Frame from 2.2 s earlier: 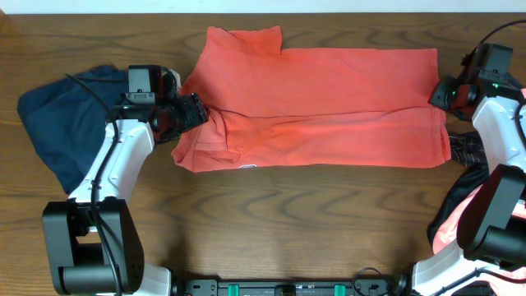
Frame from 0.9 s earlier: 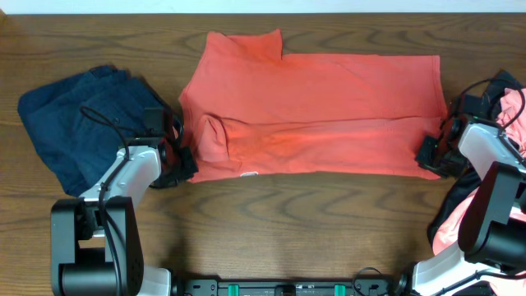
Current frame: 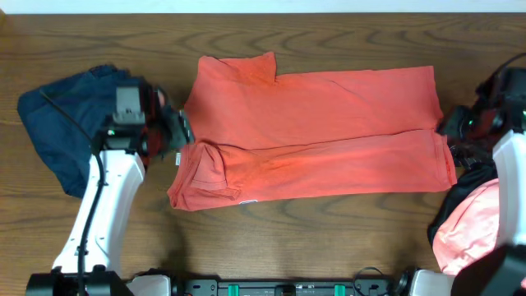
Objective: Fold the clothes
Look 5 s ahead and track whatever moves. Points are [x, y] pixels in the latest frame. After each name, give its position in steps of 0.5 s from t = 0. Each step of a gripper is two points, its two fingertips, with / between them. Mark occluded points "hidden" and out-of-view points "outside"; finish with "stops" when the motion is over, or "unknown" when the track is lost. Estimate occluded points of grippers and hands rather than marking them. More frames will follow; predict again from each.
red printed T-shirt: [306, 134] [306, 134] [306, 134] [307, 135] [308, 135] [308, 136] [308, 136] [308, 145] [309, 158] [309, 169] [309, 169]
robot's left gripper: [160, 130]/[190, 120] [179, 62]/[206, 56] [206, 65]/[215, 63] [213, 71]/[215, 70] [214, 104]/[215, 103] [223, 108]/[224, 108] [223, 111]/[224, 111] [212, 117]/[213, 116] [203, 145]/[204, 144] [197, 174]/[198, 173] [188, 180]/[203, 176]
robot's right gripper: [437, 119]/[462, 132] [414, 124]/[440, 134] [415, 126]/[437, 134] [413, 129]/[430, 136] [420, 60]/[449, 70] [411, 63]/[438, 72] [424, 71]/[424, 71] [440, 89]/[440, 89] [470, 133]/[470, 133] [468, 158]/[468, 158] [456, 161]/[474, 168]

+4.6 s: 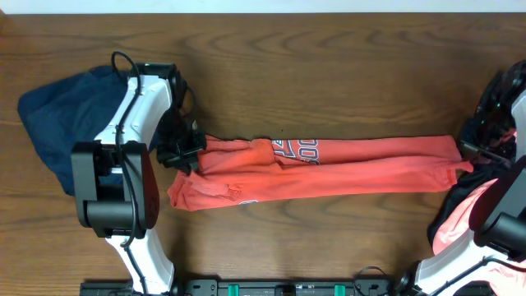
robot's left gripper: [194, 177]/[200, 175] [190, 177]/[205, 172] [206, 154]/[220, 150] [223, 143]/[237, 140] [227, 146]/[241, 144] [227, 148]/[247, 145] [253, 145]/[275, 147] [258, 147]/[271, 149] [262, 152]/[263, 152] [291, 161]/[298, 162] [270, 148]/[292, 153]
robot's right gripper: [463, 161]/[469, 164] [456, 159]/[473, 167] [465, 153]/[479, 159] [468, 153]/[468, 153] [485, 163]/[485, 163] [506, 137]/[517, 148] [465, 107]/[478, 116] [463, 109]/[474, 116] [465, 110]/[475, 117] [468, 113]/[478, 119] [461, 122]/[480, 132]

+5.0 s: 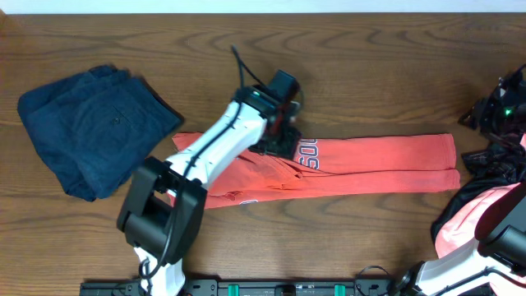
red printed T-shirt: [309, 169] [309, 169] [308, 169] [307, 167] [290, 168] [277, 169] [275, 169] [275, 169] [275, 169] [272, 169] [257, 164]
robot's left gripper: [270, 148]/[292, 153] [225, 136]/[252, 134] [217, 148]/[243, 143] [174, 135]/[199, 122] [168, 137]/[194, 123] [167, 140]/[194, 125] [166, 144]/[194, 129] [168, 167]/[203, 153] [187, 181]/[213, 172] [200, 178]/[201, 178] [178, 139]/[179, 139]
robot's right gripper: [461, 122]/[480, 132] [441, 145]/[467, 158] [432, 160]/[451, 168] [438, 163]/[438, 163] [398, 136]/[398, 136] [330, 149]/[330, 149] [305, 154]/[314, 151] [345, 152]/[358, 150] [349, 153]/[363, 152] [358, 153]/[370, 153] [406, 150]/[422, 152]

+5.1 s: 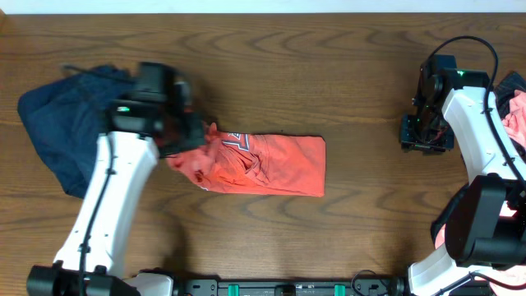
red printed T-shirt: [253, 163] [281, 164] [284, 162] [284, 162] [284, 162] [284, 162] [291, 163] [303, 166] [312, 168] [295, 161] [208, 129]
robot's left gripper: [197, 138]/[198, 137] [296, 150]/[297, 150] [313, 157]/[332, 162] [197, 125]/[229, 117] [195, 143]/[225, 130] [195, 143]/[225, 131] [197, 148]/[227, 136] [217, 145]/[254, 138] [252, 140]/[281, 138] [284, 154]/[306, 153] [264, 131]/[266, 131]
robot's right gripper: [406, 150]/[422, 152] [404, 150]/[420, 153] [398, 152]/[414, 154] [332, 143]/[342, 142] [278, 156]/[293, 147] [281, 155]/[281, 155] [322, 171]/[322, 171] [337, 179]/[344, 178] [352, 144]/[366, 144] [354, 147]/[368, 146] [358, 146]/[372, 145]

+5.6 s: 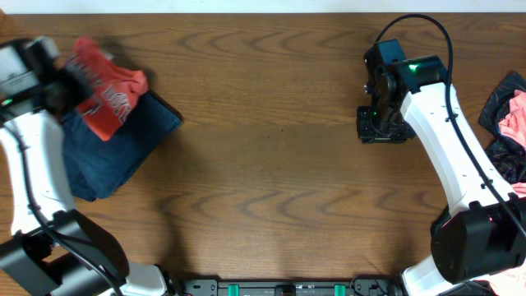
red printed T-shirt: [104, 90] [95, 102] [87, 112] [85, 115] [83, 118] [81, 119] [79, 120] [82, 120] [91, 122] [84, 121] [83, 120]
robot's left gripper: [73, 89]/[77, 86] [28, 137]/[49, 101] [15, 109]/[40, 73] [49, 100]/[73, 69] [51, 145]/[69, 112] [51, 110]/[68, 78] [113, 82]/[147, 64] [74, 96]/[105, 71] [112, 133]/[134, 107] [125, 83]/[155, 67] [177, 161]/[216, 154]
robot's right gripper: [367, 139]/[382, 139] [366, 139]/[383, 139] [361, 134]/[384, 134] [360, 133]/[385, 133] [361, 137]/[387, 137] [351, 132]/[392, 133] [338, 129]/[380, 131] [338, 148]/[378, 150] [338, 148]/[378, 150] [347, 136]/[386, 141] [365, 144]/[400, 158]

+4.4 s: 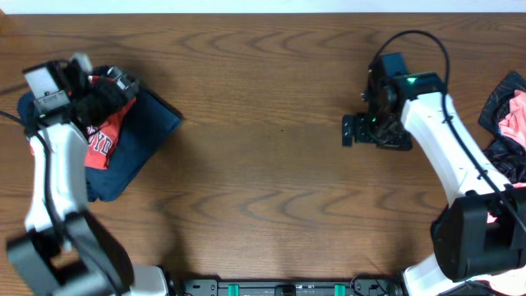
robot's left gripper: [114, 99]/[139, 77] [182, 139]/[219, 133] [164, 196]/[204, 189] [133, 198]/[178, 190] [126, 206]/[173, 199] stops
robot's right gripper: [344, 142]/[384, 146] [364, 134]/[399, 146] [367, 164]/[404, 176] [384, 163]/[429, 168] [393, 178]/[439, 183] [391, 191]/[437, 197] [388, 178]/[437, 174] [379, 167]/[425, 162] stops

